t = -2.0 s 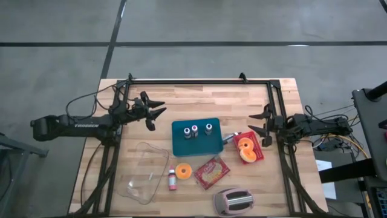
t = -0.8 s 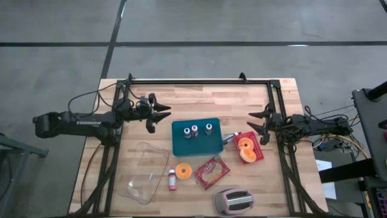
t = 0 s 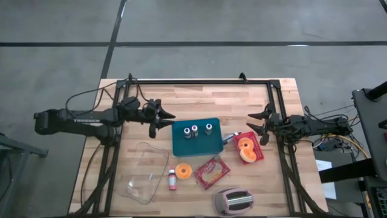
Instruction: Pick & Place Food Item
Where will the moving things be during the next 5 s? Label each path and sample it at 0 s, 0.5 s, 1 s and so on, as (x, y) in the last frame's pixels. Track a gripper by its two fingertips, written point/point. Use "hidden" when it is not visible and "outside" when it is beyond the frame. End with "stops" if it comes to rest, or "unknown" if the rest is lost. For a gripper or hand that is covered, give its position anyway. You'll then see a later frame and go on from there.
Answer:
robot's left gripper: (175, 117)/(175, 122) (178, 130)/(177, 135) (186, 150)/(184, 155) (194, 156)/(192, 161) (197, 156)/(193, 165) (200, 159)/(196, 169) (196, 155)/(192, 165) (193, 144)/(190, 155) (182, 129)/(181, 140) (177, 126)/(178, 137) (177, 125)/(178, 137)
robot's right gripper: (246, 123)/(248, 116) (246, 123)/(247, 116) (246, 123)/(247, 116) (245, 125)/(247, 117) (245, 128)/(246, 120) (246, 132)/(246, 124) (239, 139)/(239, 131) (229, 143)/(228, 135) (228, 135)/(228, 127) (228, 137)/(228, 130) (231, 139)/(231, 132)

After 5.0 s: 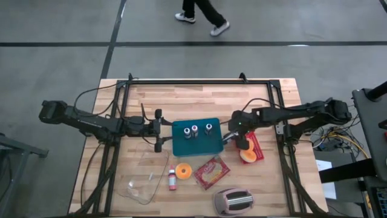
dark bottle with white label: (230, 138) (230, 138) (230, 138) (230, 138) (230, 137) (230, 135) (229, 130) (228, 123) (220, 109) (205, 106) (195, 107)
red plastic basket: (249, 148) (249, 148) (251, 149) (252, 149) (255, 152) stops
orange toy donut: (246, 145) (246, 145) (248, 146) (250, 146) (253, 149) stops
robot's left gripper: (177, 125)/(178, 137) (177, 125)/(178, 137) (177, 125)/(178, 137) (177, 125)/(178, 137) (177, 125)/(178, 136) (177, 125)/(178, 136) (178, 124)/(178, 136) (178, 124)/(178, 135) (178, 121)/(179, 132) (184, 107)/(186, 118) (185, 103)/(187, 114)
robot's right gripper: (231, 139)/(231, 132) (230, 141)/(230, 134) (231, 142)/(230, 136) (232, 145)/(231, 138) (234, 146)/(233, 139) (231, 138)/(231, 135) (232, 133)/(232, 130) (230, 124)/(231, 121) (221, 111)/(221, 108) (205, 107)/(205, 104) (194, 108)/(195, 105)

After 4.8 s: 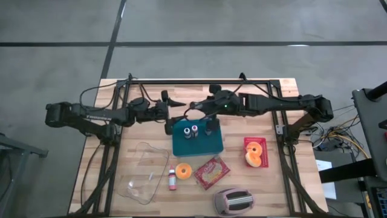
dark bottle with white label: (197, 106) (192, 108) (191, 109) (190, 110) (189, 110) (190, 110) (190, 110) (190, 111) (190, 111) (185, 109) (177, 105)
robot's left gripper: (186, 105)/(188, 116) (180, 100)/(182, 112) (186, 105)/(187, 117) (189, 105)/(190, 116) (190, 103)/(191, 115) (191, 105)/(191, 112) (190, 105)/(191, 111) (190, 106)/(191, 112) (189, 106)/(190, 112) (184, 103)/(184, 109) (164, 99)/(166, 105)
robot's right gripper: (198, 108)/(198, 104) (192, 109)/(192, 106) (189, 111)/(190, 108) (189, 112)/(189, 108) (189, 112)/(189, 109) (189, 112)/(189, 109) (189, 113)/(189, 108) (189, 114)/(189, 108) (190, 115)/(190, 108) stops

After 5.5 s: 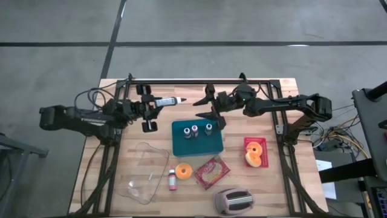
dark bottle with white label: (169, 102) (181, 101) (187, 101) (188, 101) (190, 99) stops
robot's left gripper: (161, 99)/(162, 106) (173, 98)/(174, 106) (180, 99)/(181, 106) (181, 98)/(182, 104) (182, 96)/(183, 103) stops
robot's right gripper: (196, 114)/(193, 105) (198, 105)/(195, 97) (197, 102)/(194, 94) (196, 103)/(193, 94) (196, 105)/(194, 96) stops

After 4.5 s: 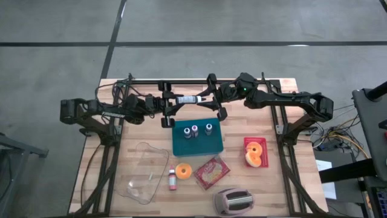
dark bottle with white label: (190, 99) (189, 97) (189, 97) (189, 101) (188, 104) (188, 107) (195, 117) (205, 128) (214, 131) (217, 135) (217, 137)
robot's left gripper: (184, 95)/(185, 101) (183, 94)/(184, 100) (183, 94)/(184, 101) (184, 94)/(184, 101) (180, 95)/(181, 105) (171, 98)/(172, 114) (164, 103)/(166, 118) stops
robot's right gripper: (197, 105)/(195, 99) (195, 103)/(194, 98) (195, 103)/(194, 99) (195, 103)/(194, 99) (195, 104)/(193, 100) (195, 108)/(193, 104) (204, 117)/(203, 113) (213, 128)/(213, 124) (222, 131)/(221, 127) (222, 136)/(222, 132) (221, 138)/(221, 134)

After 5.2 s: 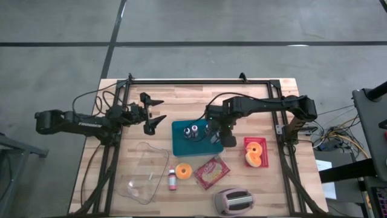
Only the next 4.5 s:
robot's left gripper: (164, 102)/(167, 116) (164, 102)/(167, 116) (164, 101)/(167, 115) (164, 101)/(166, 114) (164, 100)/(166, 114) (164, 100)/(166, 114) (164, 100)/(166, 114) (165, 102)/(168, 116) (164, 106)/(166, 119) (159, 115)/(160, 129)
robot's right gripper: (220, 137)/(220, 134) (219, 138)/(218, 135) (219, 138)/(218, 135) (219, 138)/(217, 134) (218, 138)/(217, 134) (214, 139)/(213, 134) (214, 139)/(212, 133) (207, 125)/(206, 118) (220, 125)/(218, 116) (229, 125)/(228, 116)

